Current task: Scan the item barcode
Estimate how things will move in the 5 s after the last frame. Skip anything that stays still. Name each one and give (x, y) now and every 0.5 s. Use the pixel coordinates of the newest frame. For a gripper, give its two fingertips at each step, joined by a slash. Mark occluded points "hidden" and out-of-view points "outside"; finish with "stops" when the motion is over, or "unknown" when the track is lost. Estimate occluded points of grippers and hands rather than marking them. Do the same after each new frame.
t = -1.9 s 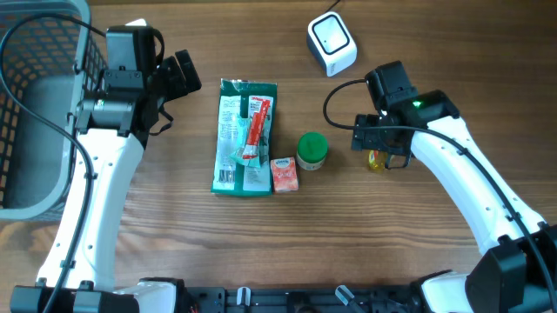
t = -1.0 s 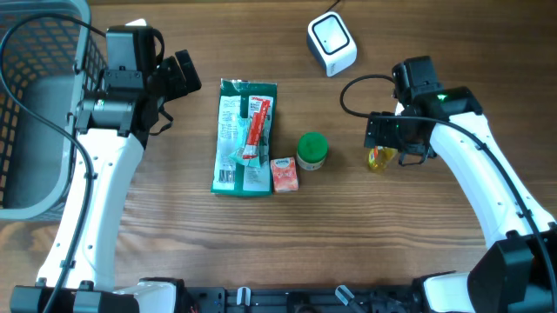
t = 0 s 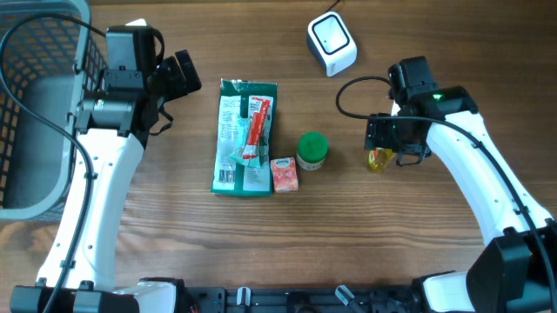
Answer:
yellow liquid bottle with silver cap: (382, 155) (382, 155) (382, 155) (382, 155) (382, 155) (380, 155) (377, 155) (344, 139) (312, 131) (304, 145) (302, 149)
robot's right gripper: (371, 141)/(405, 145) (371, 144)/(402, 148) (372, 145)/(401, 149) (373, 149)/(400, 152) (373, 148)/(398, 150) (374, 147)/(398, 150) (378, 147)/(393, 149) (342, 123)/(355, 124) (325, 128)/(333, 128) (319, 141)/(325, 141) (319, 145)/(325, 145)

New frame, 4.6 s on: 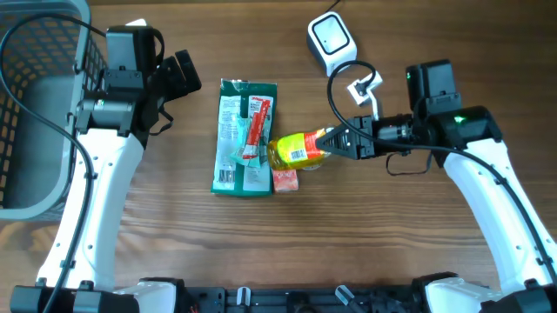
yellow liquid bottle with silver cap: (303, 148) (302, 150) (306, 147) (307, 146) (307, 155) (309, 160) (319, 116) (330, 41) (334, 11) (337, 17) (336, 22)
robot's right gripper: (319, 143)/(325, 143) (319, 145)/(325, 144) (323, 141)/(329, 141) (323, 142)/(329, 141) (323, 149)/(327, 149) (324, 163)/(327, 161) (347, 100)/(359, 100) (337, 43)/(357, 38) (319, 23)/(330, 14) (323, 23)/(330, 12) (322, 28)/(330, 17)

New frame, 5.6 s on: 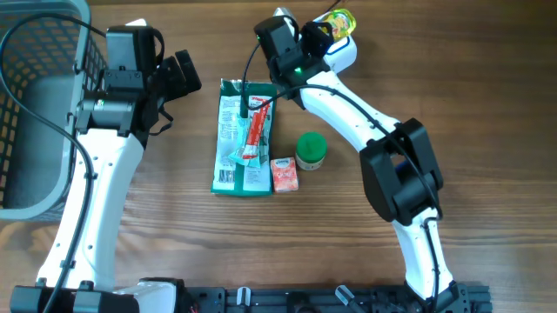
yellow liquid bottle with silver cap: (334, 27) hidden hidden (452, 140) (458, 151) (459, 151) (459, 151) hidden (459, 151) stops
robot's right gripper: (320, 39)/(328, 27) (381, 24)/(401, 17) (459, 97)/(478, 104) (450, 134)/(466, 141) (448, 140)/(470, 152) (450, 125)/(494, 149) (387, 93)/(427, 107) (288, 141)/(327, 138) (278, 151)/(321, 148) (287, 139)/(330, 137) (289, 149)/(328, 144)

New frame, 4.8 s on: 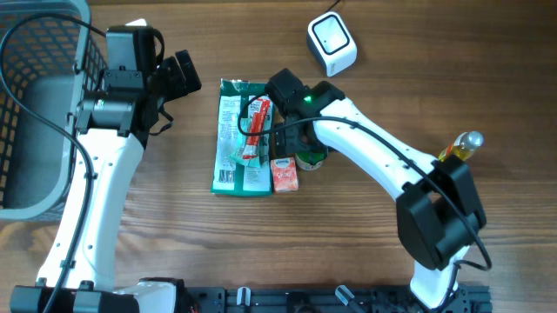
small jar with green lid: (312, 151) (316, 152) (319, 152) (321, 151) (321, 158) stops
robot's right gripper: (288, 147)/(330, 142) (298, 155)/(330, 150) (306, 161)/(340, 153) (311, 148)/(338, 143) (309, 157)/(335, 151) (302, 161)/(341, 153) (304, 165)/(339, 158) stops

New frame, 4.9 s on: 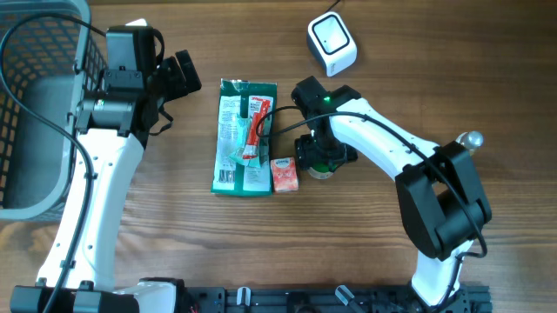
small jar with green lid: (322, 161) (322, 161) (327, 160) (306, 173) (295, 180) (293, 182) (292, 183) (297, 179) (312, 161) hidden hidden
robot's right gripper: (306, 166)/(338, 160) (309, 165)/(335, 161) (313, 159)/(339, 159) (289, 170)/(313, 175) (280, 173)/(304, 185) (278, 175)/(301, 190) (276, 176)/(299, 191) (276, 175)/(299, 192) (301, 153)/(327, 160) (318, 79)/(347, 79) (319, 13)/(349, 12)

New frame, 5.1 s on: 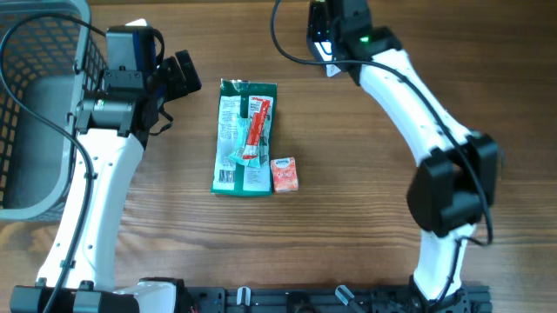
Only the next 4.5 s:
robot's right gripper: (317, 12)/(346, 11) (322, 8)/(349, 9) (319, 13)/(346, 13) outside (365, 122)/(395, 121) (360, 150)/(387, 154) (358, 153)/(385, 158) (358, 152)/(384, 156) (351, 150)/(390, 154) (350, 102)/(367, 104)

